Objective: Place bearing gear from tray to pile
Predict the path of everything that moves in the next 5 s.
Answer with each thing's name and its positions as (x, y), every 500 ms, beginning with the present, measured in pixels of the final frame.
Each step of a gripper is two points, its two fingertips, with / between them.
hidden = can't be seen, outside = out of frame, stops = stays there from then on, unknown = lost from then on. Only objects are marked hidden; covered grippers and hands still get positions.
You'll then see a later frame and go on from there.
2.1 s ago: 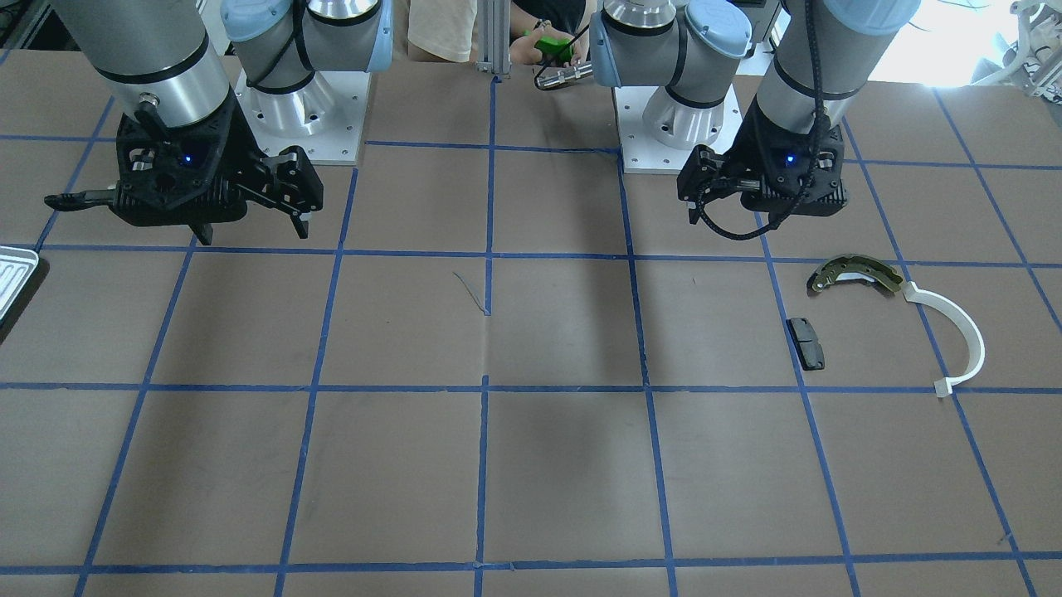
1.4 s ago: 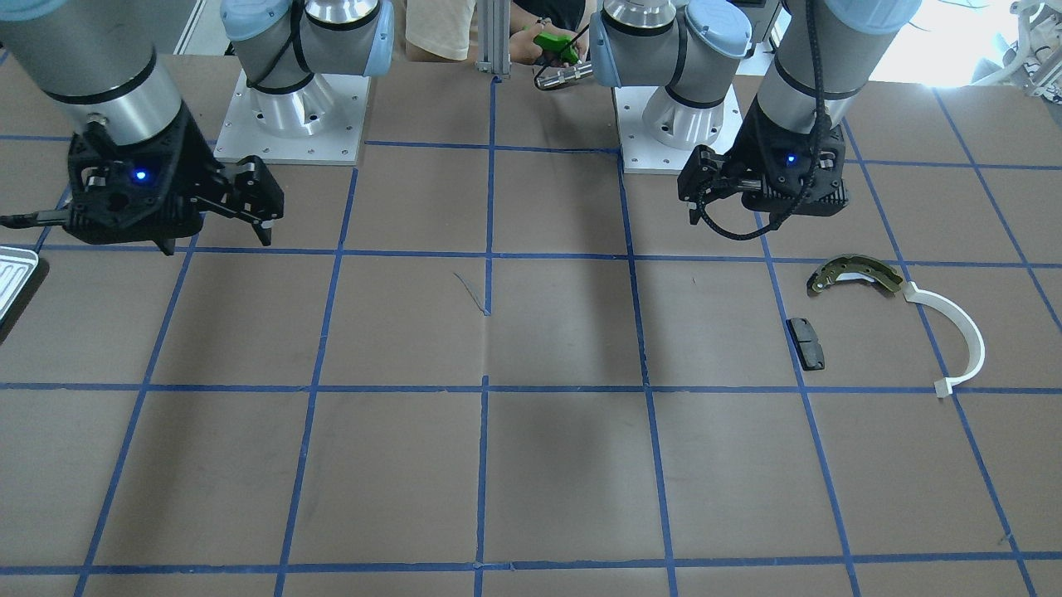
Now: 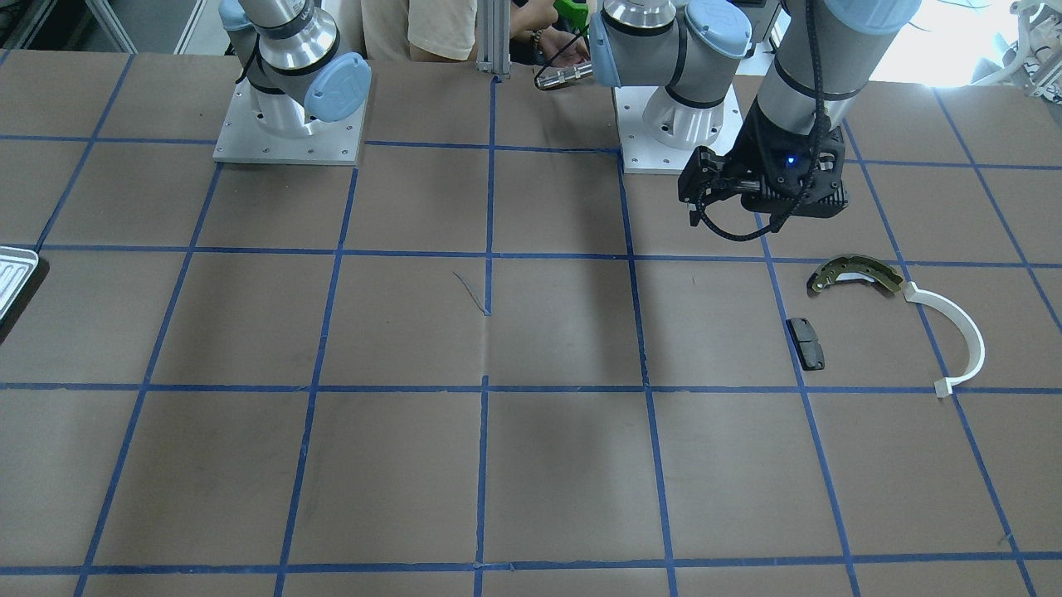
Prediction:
robot's right gripper: outside outside outside outside outside outside outside (102, 317)/(84, 320) (326, 305)/(309, 304) (478, 300)/(464, 297) (501, 310)/(476, 303)

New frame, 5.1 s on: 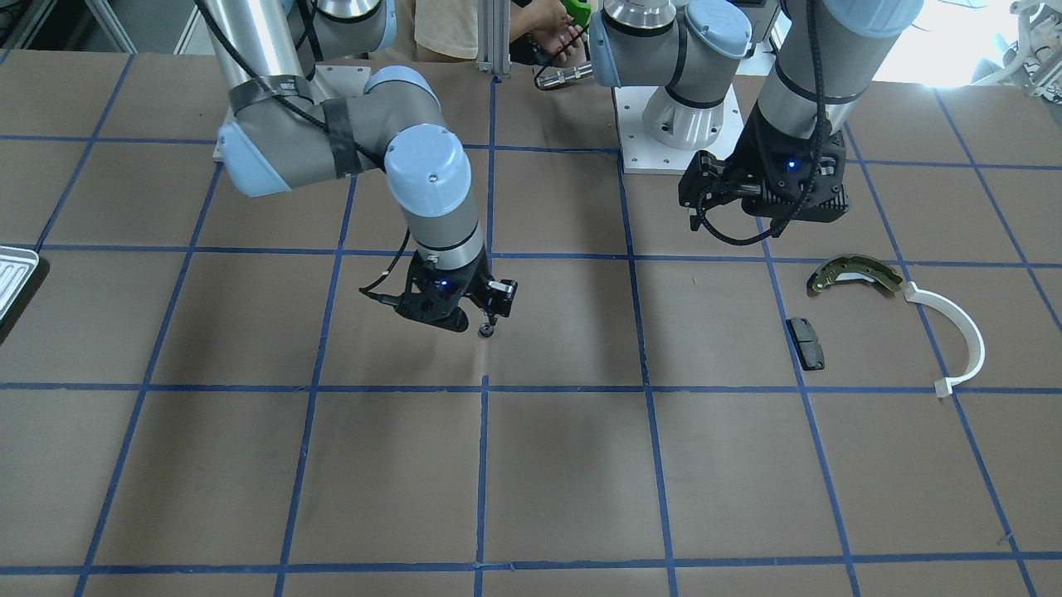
robot's left gripper: (768, 233)/(695, 227) (753, 246)/(683, 242) (650, 290)/(585, 282) (557, 319)/(498, 306) (522, 336)/(467, 321) (510, 337)/(461, 322) (506, 335)/(467, 323) (494, 332)/(481, 328) (557, 350)/(542, 346) (734, 379)/(717, 377) (843, 360)/(828, 358)
robot's right gripper: (493, 317)/(460, 308) (367, 335)/(303, 331) (159, 342)/(82, 348) (1, 317)/outside outside outside outside outside outside outside (29, 364)/(9, 367)

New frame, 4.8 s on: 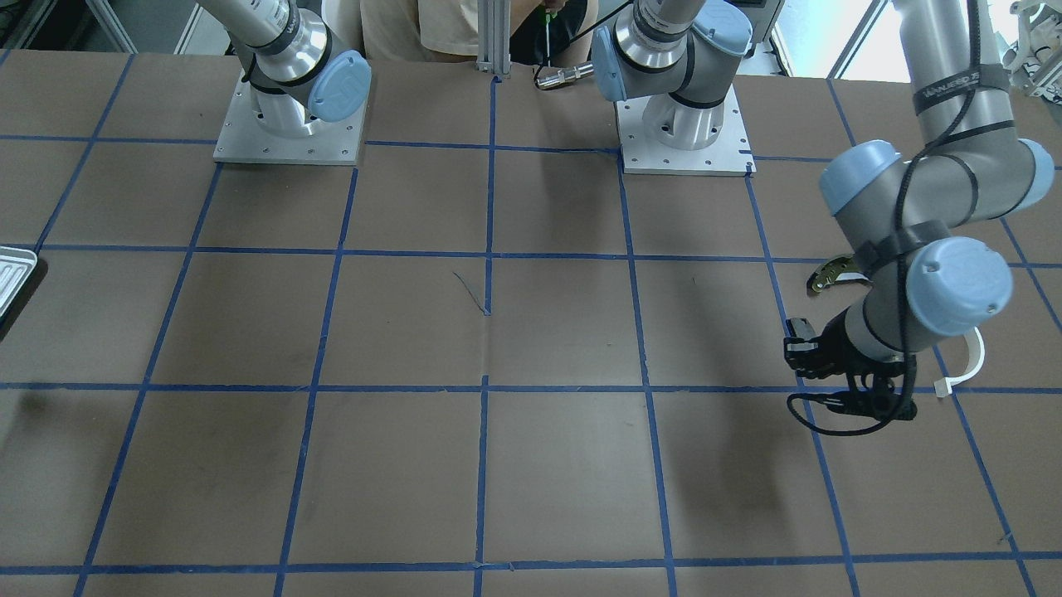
robot's left gripper: (821, 370)/(804, 368) (866, 347)/(851, 345) (864, 339)/(850, 337) (851, 331)/(838, 329) (857, 332)/(834, 328) (892, 354)/(835, 346) (797, 366)/(732, 358) (665, 351)/(603, 346) (586, 333)/(528, 329) (558, 324)/(503, 321) (547, 325)/(505, 322)
robot's right gripper: outside (179, 365)/(160, 367) (415, 324)/(399, 322) (511, 313)/(496, 310) (486, 333)/(438, 328) (374, 320)/(302, 318) (325, 247)/(236, 248) (332, 198)/(243, 204) (311, 205)/(224, 210) (276, 214)/(188, 215) (274, 228)/(186, 229)

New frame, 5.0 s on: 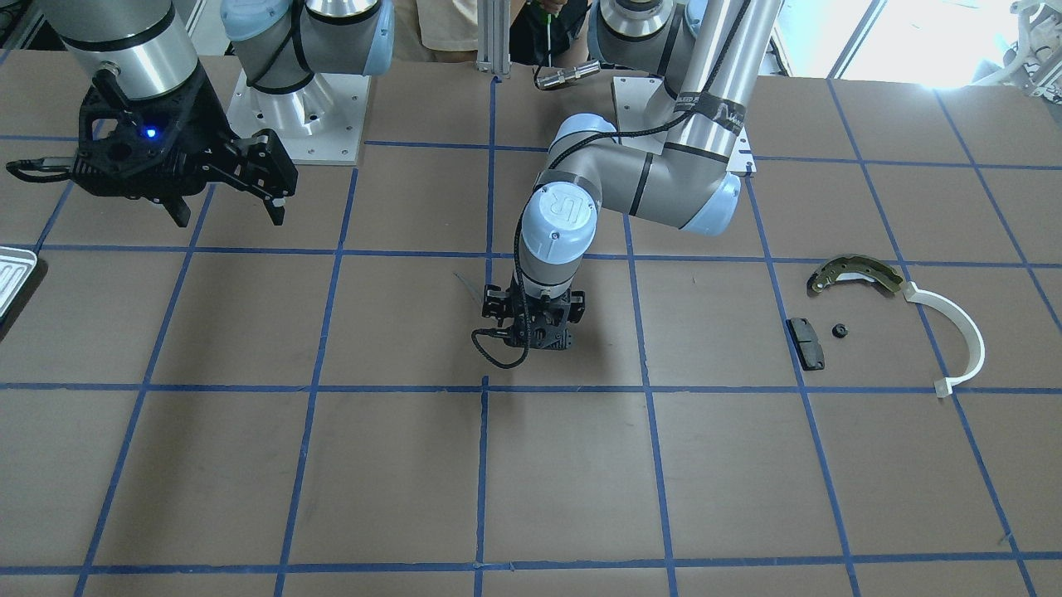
robot's left gripper: (549, 325)/(503, 321) (536, 326)/(514, 324) (536, 328)/(522, 327) (593, 341)/(578, 340) (728, 366)/(713, 366) (847, 347)/(833, 346) (871, 326)/(858, 324) (862, 322)/(849, 319) (864, 331)/(851, 329) (872, 333)/(847, 329) (916, 330)/(862, 321)
robot's right gripper: (275, 225)/(187, 226) (268, 249)/(177, 250) stops

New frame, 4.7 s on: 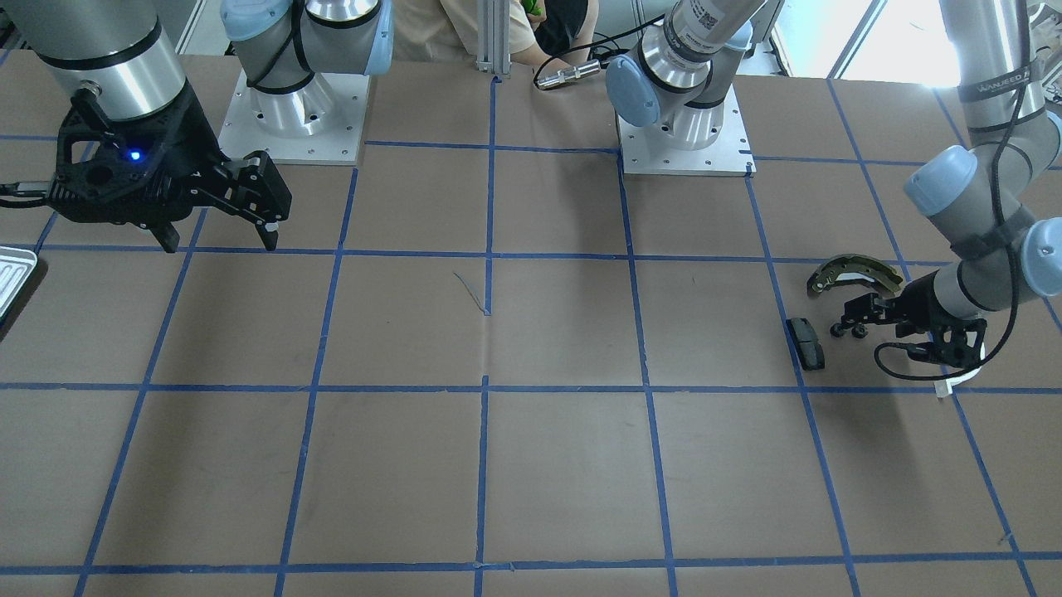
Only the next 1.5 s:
robot's left gripper: (889, 332)/(844, 325) (925, 330)/(867, 321) (862, 309)/(793, 299) (772, 260)/(699, 248)

